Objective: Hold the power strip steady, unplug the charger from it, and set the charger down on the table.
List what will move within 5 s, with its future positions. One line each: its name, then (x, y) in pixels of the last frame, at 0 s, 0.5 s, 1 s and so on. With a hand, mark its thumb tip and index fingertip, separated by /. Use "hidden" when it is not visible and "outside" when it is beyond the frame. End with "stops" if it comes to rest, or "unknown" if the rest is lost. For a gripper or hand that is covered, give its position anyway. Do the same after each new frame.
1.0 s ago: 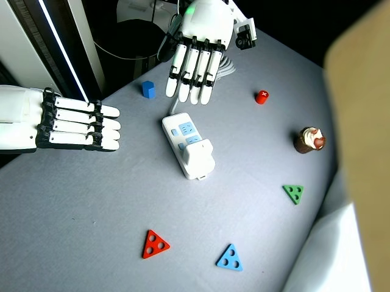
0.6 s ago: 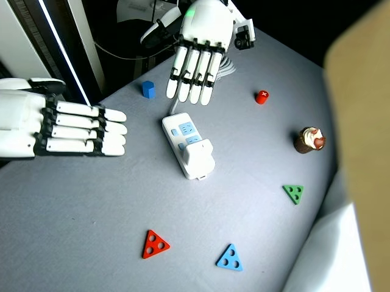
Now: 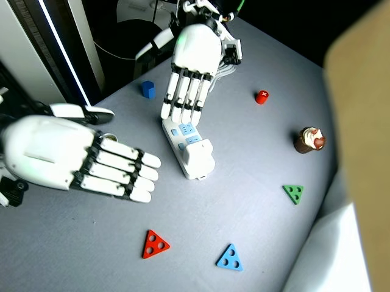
left robot hand: (113, 116)/(159, 163) (147, 136)/(183, 190) (169, 127)/(200, 180) (170, 144)/(212, 181) (175, 148)/(217, 177) (179, 145)/(216, 177) (182, 145)/(218, 177) (185, 144)/(224, 172) (189, 144)/(229, 173) (191, 144)/(232, 170) (192, 146)/(215, 164)
right robot hand: (137, 60)/(165, 117) (140, 72)/(165, 127) (142, 78)/(168, 133) (141, 81)/(167, 134) stops

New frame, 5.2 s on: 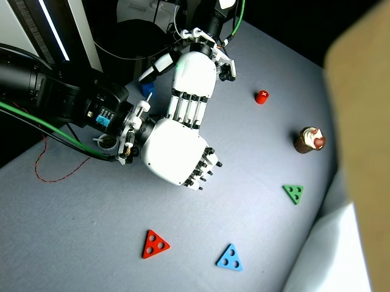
white charger: hidden hidden hidden hidden (155, 176) (149, 176) (143, 177) (144, 169) (146, 161) stops
left robot hand: (192, 147)/(208, 162) (191, 142)/(209, 156) (190, 138)/(210, 150) (164, 165)/(186, 171) (150, 180)/(174, 177) (142, 183)/(166, 177) (135, 185)/(159, 177) (131, 174)/(171, 184) (127, 164)/(183, 191) (91, 150)/(147, 179) (63, 141)/(126, 170)
right robot hand: (140, 82)/(166, 134) (140, 82)/(166, 134) (140, 82)/(166, 134) (140, 81)/(166, 134) (140, 80)/(166, 134) (140, 80)/(166, 134) (141, 80)/(166, 134) (141, 81)/(167, 134) (141, 81)/(168, 134) (145, 79)/(175, 134) (145, 72)/(178, 128)

